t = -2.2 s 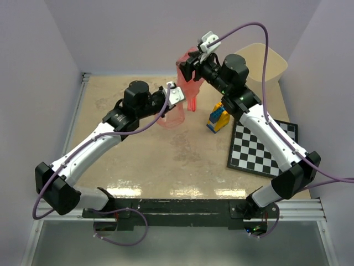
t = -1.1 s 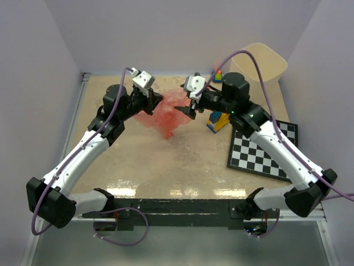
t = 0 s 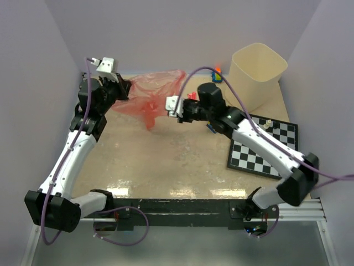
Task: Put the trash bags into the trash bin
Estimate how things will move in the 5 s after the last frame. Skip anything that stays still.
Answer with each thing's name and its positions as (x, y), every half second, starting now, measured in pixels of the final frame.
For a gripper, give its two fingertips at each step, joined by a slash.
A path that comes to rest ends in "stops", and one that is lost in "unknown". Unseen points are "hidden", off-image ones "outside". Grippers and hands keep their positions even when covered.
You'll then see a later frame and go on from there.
unfolded red trash bag: (150, 96) (148, 109) (148, 104) (147, 103) (146, 103) (147, 104) (150, 112) (147, 116) (148, 100) (148, 43) (157, 42)
robot's left gripper: (132, 81)/(132, 81) (143, 90)/(143, 90) (143, 83)/(143, 83) (144, 83)/(144, 83) (143, 83)/(143, 83) (143, 82)/(143, 82) (140, 91)/(140, 91) (133, 90)/(133, 90) (138, 93)/(138, 93) outside (147, 64)/(147, 64)
robot's right gripper: (169, 111)/(169, 111) (163, 117)/(163, 110) (166, 111)/(167, 105) (169, 104)/(173, 90) (163, 111)/(166, 100) (160, 103)/(162, 99) (171, 106)/(171, 105) (172, 118)/(172, 118) (170, 105)/(170, 104) (176, 11)/(176, 10) (174, 95)/(174, 95)

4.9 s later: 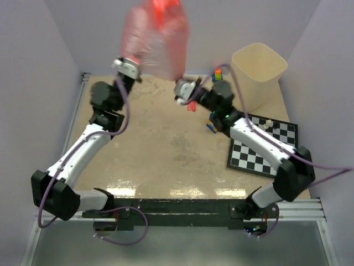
unfolded red trash bag: (157, 38) (158, 75) (168, 30) (171, 103) (171, 126) (167, 128) (164, 130) (169, 75) (174, 29) (176, 98) (179, 109)
robot's left gripper: (142, 49)/(142, 49) (134, 36)/(134, 36) outside (144, 86)/(144, 86) (141, 73)/(141, 73) outside (163, 150)/(163, 150) (152, 67)/(152, 67) outside (161, 86)/(161, 86) (158, 112)/(158, 112)
robot's right gripper: (173, 77)/(173, 77) (192, 47)/(192, 46) outside (188, 99)/(188, 99) (188, 75)/(189, 75) outside (197, 156)/(197, 156) (185, 53)/(185, 53) outside (192, 99)/(192, 99) (189, 93)/(189, 93)

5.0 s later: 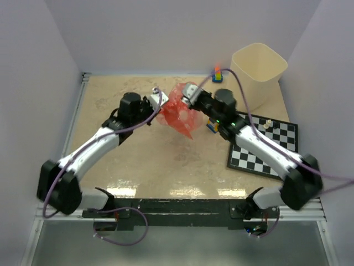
unfolded red trash bag: (179, 110) (169, 10) (182, 107) (170, 62) (168, 107) (155, 126) (153, 117) (155, 106) (160, 108) (165, 113) (173, 64)
robot's left gripper: (157, 110)/(157, 110) outside (158, 87)/(158, 87) (130, 37)/(130, 37) (140, 107)/(140, 107) (138, 100)/(138, 100) (137, 87)/(137, 87) (133, 74)/(133, 74) (127, 81)/(127, 81) (138, 107)/(138, 107) (138, 50)/(138, 50)
robot's right gripper: (187, 90)/(187, 90) (216, 3)/(216, 3) (185, 116)/(185, 116) (213, 43)/(213, 43) (201, 119)/(201, 118) (190, 126)/(191, 110) (168, 107)/(180, 93) (169, 103)/(184, 95) (186, 104)/(186, 104) (179, 101)/(179, 101) (188, 44)/(188, 44)

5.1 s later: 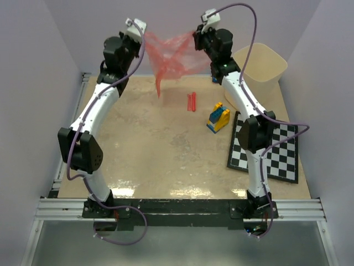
unfolded red trash bag: (174, 57) (209, 23) (178, 132) (188, 140) (171, 61) (166, 89) (175, 122) (189, 142) (181, 64) (184, 39) (188, 137)
robot's left gripper: (137, 35)/(137, 35) outside (164, 148)/(164, 148) (156, 125)/(156, 125) (140, 47)/(140, 47) (163, 28)/(163, 28) (164, 133)/(164, 133) (158, 127)/(158, 127) (137, 18)/(137, 18) (179, 75)/(179, 75) (160, 138)/(160, 138)
robot's right gripper: (192, 32)/(192, 32) outside (210, 137)/(210, 137) (195, 109)/(195, 109) (183, 28)/(184, 28) (207, 13)/(207, 13) (202, 113)/(202, 112) (192, 102)/(192, 102) (184, 9)/(184, 9) (198, 49)/(198, 49) (202, 108)/(202, 108)

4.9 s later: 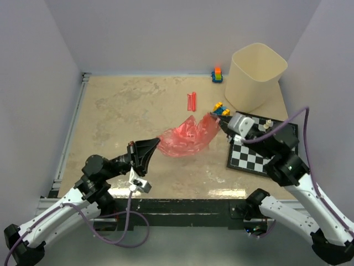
unfolded red trash bag: (189, 137) (182, 137) (178, 24) (158, 83) (171, 110) (156, 120) (147, 120) (137, 103) (102, 54) (100, 51) (146, 62)
cream trash bin: (256, 76) (256, 76) (256, 76) (256, 76) (256, 76) (256, 76) (258, 75) (221, 58) (184, 99) (169, 116) (172, 116)
robot's left gripper: (160, 139)/(160, 139) (161, 130)/(161, 130) (135, 33)/(135, 33) (158, 122)/(158, 122) (146, 106)/(146, 106) (138, 99)/(138, 99) (138, 101)/(138, 101) (122, 89)/(122, 89) (54, 13)/(54, 13) outside outside
robot's right gripper: (207, 113)/(207, 113) (193, 108)/(193, 108) (213, 1)/(213, 1) (197, 137)/(197, 137) (190, 95)/(199, 86) (212, 61)/(226, 51) (235, 74)/(246, 68) (220, 61)/(220, 61) (168, 112)/(168, 112) (170, 135)/(169, 126) (205, 78)/(215, 59)

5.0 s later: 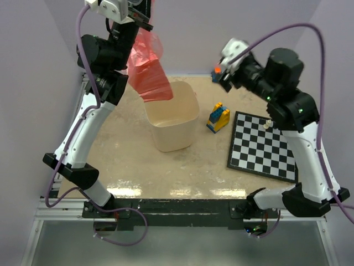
unfolded red trash bag: (147, 62) (166, 75) (166, 90) (156, 93) (150, 96) (143, 98) (143, 97) (155, 91) (166, 99) (171, 102) (173, 103)
robot's left gripper: outside (178, 12)/(178, 12) (184, 65)/(184, 65) (152, 101)/(152, 101) (140, 107)/(140, 107) (124, 106)/(124, 106) (116, 103)/(122, 109) (120, 58)/(141, 78) (154, 61)/(165, 72) (162, 75)/(168, 83) (168, 86)/(171, 93)
robot's right gripper: (212, 71)/(226, 53) (223, 42)/(243, 31) (203, 57)/(218, 45) (194, 81)/(205, 65) (174, 82)/(181, 62) (151, 85)/(156, 69) (152, 81)/(152, 81) (176, 69)/(176, 69) (182, 82)/(182, 81) (186, 83)/(186, 83) (187, 86)/(187, 86)

